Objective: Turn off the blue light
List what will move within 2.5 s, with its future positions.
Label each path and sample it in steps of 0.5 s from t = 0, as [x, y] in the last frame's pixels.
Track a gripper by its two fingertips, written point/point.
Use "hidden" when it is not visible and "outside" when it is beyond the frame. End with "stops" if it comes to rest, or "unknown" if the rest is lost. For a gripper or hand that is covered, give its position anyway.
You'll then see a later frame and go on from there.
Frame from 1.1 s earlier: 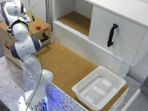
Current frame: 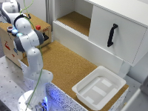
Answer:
gripper: [15, 24]/[14, 25] [16, 26]/[16, 26] [16, 22]/[15, 22] [19, 17]/[13, 17] [28, 17]/[19, 17] [39, 18]/[31, 17]

